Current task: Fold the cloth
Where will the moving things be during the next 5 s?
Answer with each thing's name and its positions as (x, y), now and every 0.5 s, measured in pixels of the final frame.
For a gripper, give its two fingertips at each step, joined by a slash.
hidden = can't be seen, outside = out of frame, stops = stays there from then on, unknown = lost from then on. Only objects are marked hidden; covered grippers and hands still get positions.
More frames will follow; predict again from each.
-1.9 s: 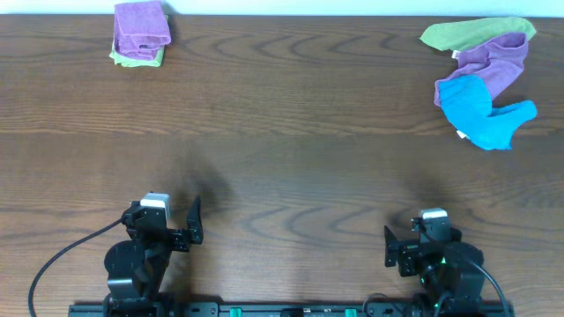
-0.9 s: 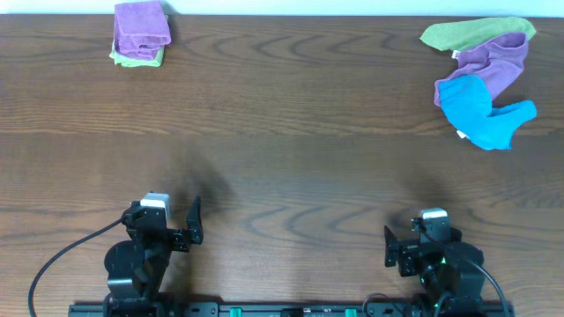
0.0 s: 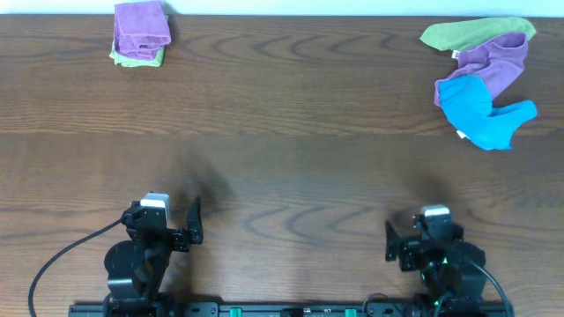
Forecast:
blue cloth: (482, 114) (482, 114) (482, 114) (482, 114) (482, 114) (482, 114) (482, 114) (482, 114) (481, 113) (485, 99) (379, 91)
robot's right gripper: (387, 223)/(432, 216) (423, 179)/(460, 193) (444, 162)/(475, 188) (485, 132)/(511, 161) (498, 124)/(512, 146) (511, 137)/(522, 157) (507, 139)/(515, 156) (502, 134)/(508, 146) (502, 139)/(502, 139) (519, 98)/(519, 98) (413, 46)/(413, 46)

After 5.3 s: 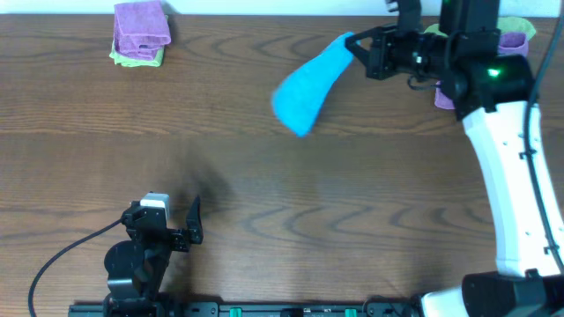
blue cloth: (310, 86) (301, 108) (293, 130) (289, 138) (289, 138) (289, 138) (306, 134) (328, 128) (315, 131) (301, 134) (288, 137)
robot's right gripper: (346, 42)/(346, 42) (372, 90)/(402, 87) (329, 151)/(348, 145) (352, 158)/(369, 157) (367, 152)/(384, 154) (361, 151)/(376, 153) (367, 147)/(367, 147) (407, 93)/(407, 93) (325, 72)/(325, 71) (276, 126)/(305, 106) (343, 128)/(343, 128)

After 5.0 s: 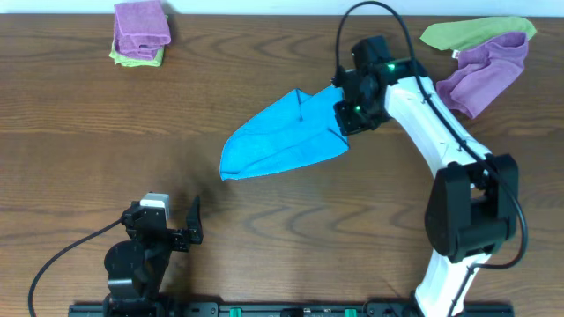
blue cloth: (288, 137) (288, 137) (288, 137) (288, 137) (290, 141) (294, 149) (299, 160) stops
robot's left gripper: (153, 194)/(197, 198) (153, 194)/(197, 198) (153, 194)/(197, 198) (153, 194)/(197, 198) (153, 194)/(197, 198) (153, 194)/(197, 198) (153, 194)/(197, 198) (153, 194)/(197, 198) (153, 194)/(197, 198) (153, 194)/(197, 198) (191, 197)/(216, 197)
robot's right gripper: (343, 128)/(343, 128) (334, 131)/(336, 131) (327, 137)/(335, 135) (329, 136)/(331, 136) (335, 154)/(335, 154) (337, 179)/(337, 179) (335, 200)/(343, 198) (325, 175)/(333, 172) (328, 154)/(328, 154) (368, 191)/(368, 191) (371, 246)/(415, 221)

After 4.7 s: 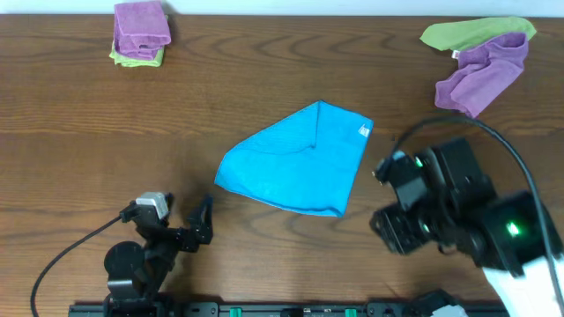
blue cloth: (300, 162) (300, 162) (300, 162) (300, 162) (300, 162) (300, 162) (300, 162) (300, 162) (300, 162) (298, 158) (293, 152)
robot's left gripper: (172, 196)/(208, 198) (202, 193)/(227, 196) (222, 154)/(256, 156) (248, 114)/(284, 129) (269, 125)/(299, 150) (293, 143)/(313, 165) (300, 141)/(317, 159) (304, 146)/(310, 153) (307, 148)/(308, 148) (275, 108)/(276, 108) (222, 79)/(242, 87)
robot's right gripper: (372, 225)/(394, 213) (369, 240)/(414, 214) (386, 200)/(437, 185) (404, 186)/(457, 180) (409, 184)/(462, 180) (409, 184)/(461, 180) (409, 183)/(461, 180) (411, 183)/(460, 180) (411, 183)/(460, 180) (409, 180)/(457, 177) (402, 171)/(446, 169)

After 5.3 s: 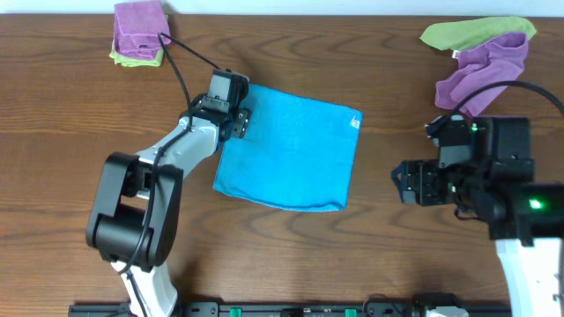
blue cloth: (290, 149) (290, 149) (290, 149) (290, 149) (290, 149) (290, 151) (290, 152) (290, 152) (289, 153) (304, 156) (306, 155)
robot's left gripper: (210, 107)/(238, 117) (200, 140)/(230, 147) (197, 175)/(226, 171) (203, 189)/(230, 179) (204, 194)/(230, 183) (203, 192)/(230, 182) (203, 192)/(230, 182) (203, 192)/(230, 182) (203, 192)/(230, 182) (205, 191)/(232, 181) (220, 187)/(245, 177)
robot's right gripper: (392, 175)/(430, 171) (355, 201)/(380, 199) (342, 212)/(361, 215) (336, 212)/(351, 219) (333, 206)/(345, 212) (331, 199)/(331, 199) (333, 215)/(333, 215) (336, 217)/(336, 217) (333, 217)/(333, 217) (366, 206)/(366, 206) (365, 201)/(365, 201)

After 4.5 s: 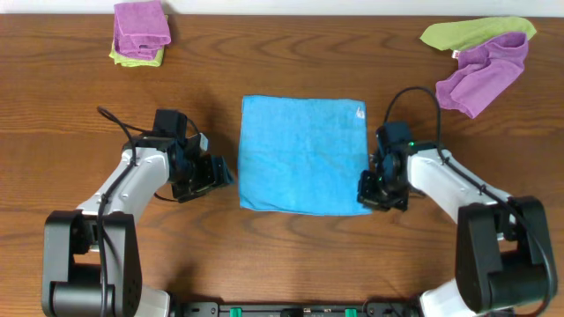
blue cloth: (304, 156) (306, 155) (308, 155) (309, 154) (309, 154) (309, 154) (309, 154) (309, 154) (310, 151) (309, 140) (306, 130)
robot's left gripper: (205, 191)/(232, 181) (220, 187)/(245, 177) (226, 199)/(252, 190) (240, 209)/(261, 197) (250, 209)/(270, 199) (250, 205)/(267, 196) (257, 201)/(260, 200) (262, 195)/(263, 195) (263, 191)/(264, 191) (262, 157)/(263, 157) (253, 136)/(254, 136)
robot's right gripper: (366, 206)/(366, 206) (365, 201)/(365, 201) (357, 190)/(370, 193) (378, 190)/(390, 194) (372, 197)/(387, 202) (369, 203)/(383, 208) (366, 198)/(378, 203) (373, 200)/(376, 201) (374, 202)/(374, 202) (376, 168)/(376, 168) (372, 140)/(372, 140)

